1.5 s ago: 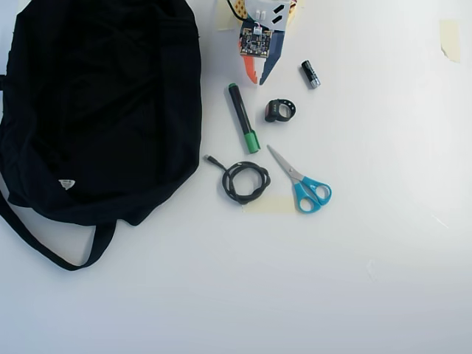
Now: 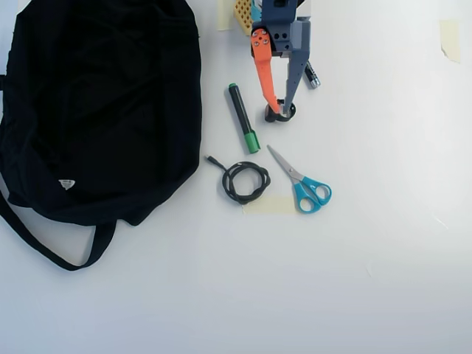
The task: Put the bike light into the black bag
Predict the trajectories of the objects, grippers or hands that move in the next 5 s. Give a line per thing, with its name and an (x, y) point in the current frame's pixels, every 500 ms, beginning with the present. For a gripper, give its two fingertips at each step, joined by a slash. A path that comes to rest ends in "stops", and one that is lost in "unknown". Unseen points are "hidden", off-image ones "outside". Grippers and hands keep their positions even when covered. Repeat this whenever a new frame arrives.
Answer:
gripper: (285, 110)/(285, 110) (286, 158)/(286, 158) (273, 164)/(273, 164) (278, 160)/(278, 160) (284, 142)/(284, 142) (278, 128)/(278, 128) (282, 114)/(282, 114) (291, 100)/(291, 102) (291, 103)/(288, 111) (297, 102)/(295, 111) (300, 110)/(299, 119)

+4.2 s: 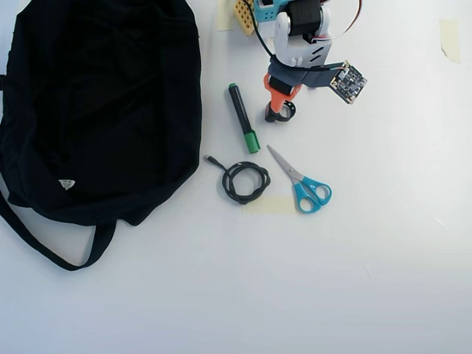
black bike light: (280, 111) (280, 111) (280, 111) (280, 111) (280, 111) (280, 111) (280, 111) (280, 111) (287, 111) (306, 113) (291, 111)
gripper: (290, 104)/(287, 112) (302, 103)/(301, 112) (299, 110)/(298, 119) (294, 112)/(292, 120) (292, 109)/(290, 118) (292, 109)/(290, 118) (291, 110)/(289, 119) (290, 112)/(288, 121) (290, 116)/(290, 116) (305, 132)/(305, 132) (307, 126)/(307, 126)

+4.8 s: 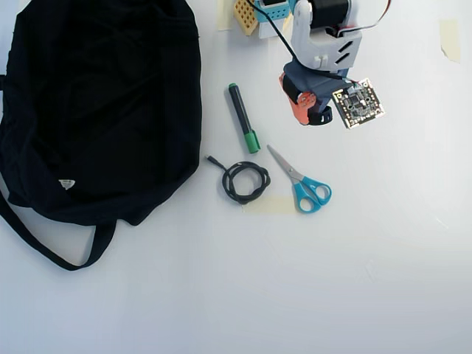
black bike light: (316, 114) (254, 107) (191, 99) (129, 91) (125, 96) stops
gripper: (313, 127)/(312, 127) (296, 130)/(296, 130) (214, 122)/(214, 122) (84, 44)/(84, 44) (106, 69)/(106, 69) (124, 83)/(118, 81) (224, 53)/(224, 53) (260, 53)/(260, 53) (256, 79)/(256, 79) (265, 79)/(265, 79) (266, 79)/(265, 79)

